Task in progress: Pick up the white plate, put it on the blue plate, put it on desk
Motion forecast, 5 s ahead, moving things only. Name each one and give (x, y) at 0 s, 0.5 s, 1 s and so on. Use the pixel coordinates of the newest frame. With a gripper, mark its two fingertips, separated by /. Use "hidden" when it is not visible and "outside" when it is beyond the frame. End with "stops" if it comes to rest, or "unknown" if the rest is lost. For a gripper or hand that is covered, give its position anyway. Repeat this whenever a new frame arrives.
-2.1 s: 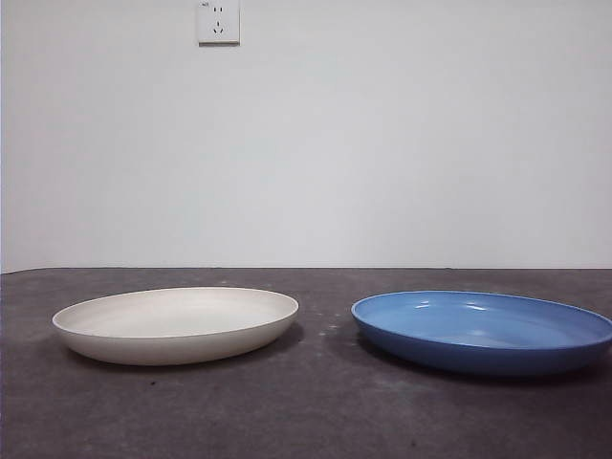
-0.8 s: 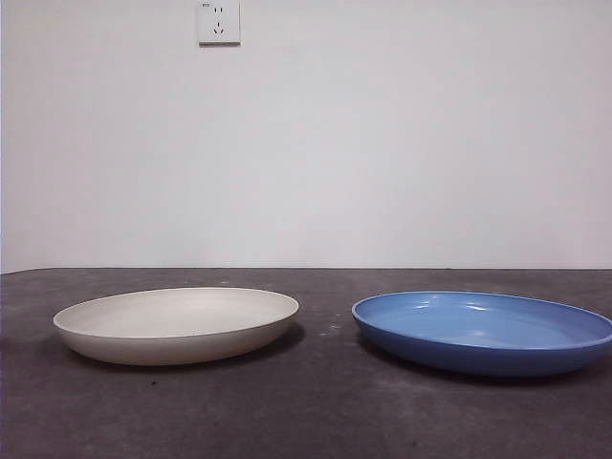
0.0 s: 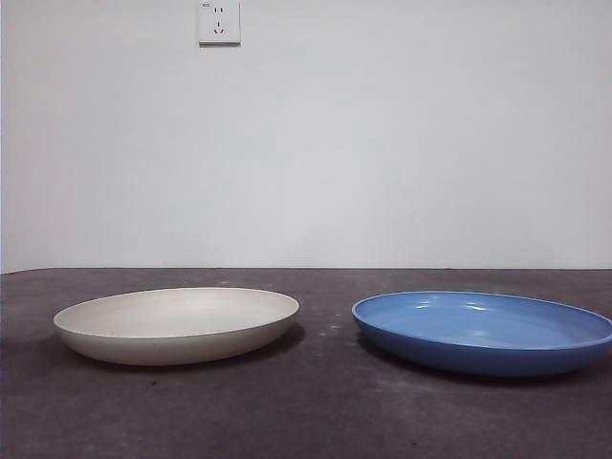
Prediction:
white plate: (176, 325) (176, 325) (176, 325) (176, 325) (176, 325) (176, 325) (176, 325) (176, 325) (174, 327) (169, 319) (215, 250)
left gripper: outside outside outside (78, 154)/(4, 180) (101, 251)/(19, 272) (113, 292)/(36, 306) (109, 308)/(37, 316) (99, 321)/(39, 326) (73, 324)/(57, 321) (77, 295)/(61, 289) (123, 224)/(108, 219)

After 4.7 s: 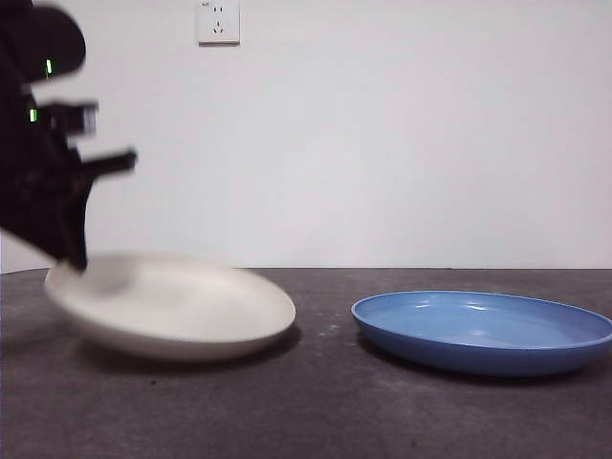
white plate: (170, 307) (255, 199) (368, 191) (451, 266) (474, 311) (478, 316) stops
left gripper: (81, 270)/(66, 263) (159, 183)/(145, 180) (264, 180)/(252, 179) (338, 244)/(328, 244) (357, 286)/(347, 285) (386, 269)/(339, 280) (294, 51)/(248, 79) (190, 0)/(154, 40) (168, 0)/(133, 59) stops

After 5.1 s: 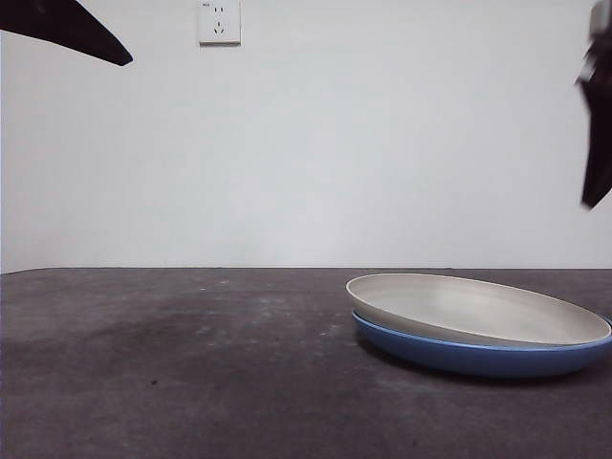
white plate: (478, 317) (478, 317) (478, 317) (475, 317) (469, 306) (443, 246) (381, 213) (340, 262) (315, 296) (317, 304) (317, 304)
blue plate: (483, 335) (483, 335) (483, 335) (481, 335) (476, 323) (449, 261) (385, 231) (344, 280) (319, 315) (321, 320) (321, 320)
right gripper: (586, 207)/(610, 228) (554, 271)/(610, 288) (550, 314)/(602, 316) (570, 330)/(585, 323) (566, 312)/(582, 306) (539, 241)/(553, 238) (477, 217)/(490, 215) (434, 266)/(447, 266) (410, 298)/(423, 298) (397, 293)/(428, 302) (392, 276)/(440, 297)

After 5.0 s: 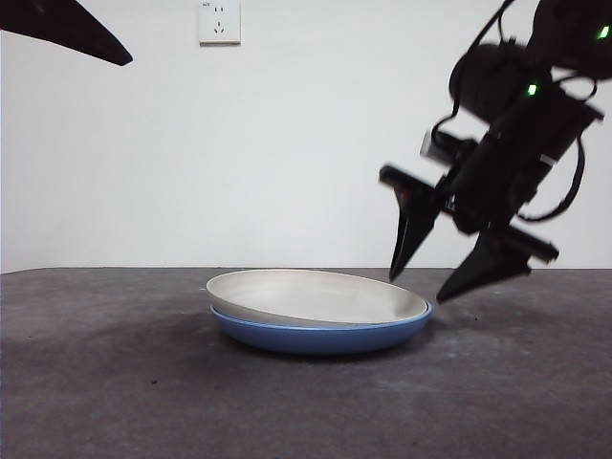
left gripper: (164, 0)/(130, 62) (164, 0)/(130, 62) (164, 0)/(130, 62) (164, 0)/(130, 62) (159, 8)/(137, 46) (152, 17)/(146, 29) (152, 18)/(146, 28) (150, 11)/(144, 21) outside outside outside
right gripper: (391, 280)/(439, 301) (418, 167)/(466, 190) (476, 74)/(526, 115) (503, 53)/(549, 104) (528, 53)/(554, 86) (538, 66)/(544, 74) stops

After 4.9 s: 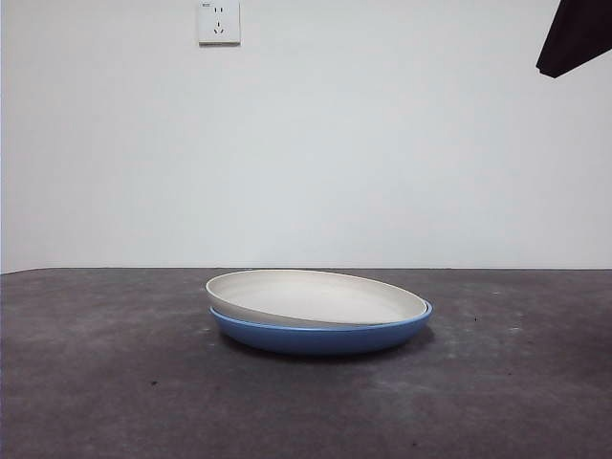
right gripper: (538, 66)/(544, 74) (538, 66)/(544, 74) (538, 66)/(544, 74) (538, 66)/(544, 74) (538, 66)/(544, 74) (555, 28)/(561, 37) outside outside outside outside outside

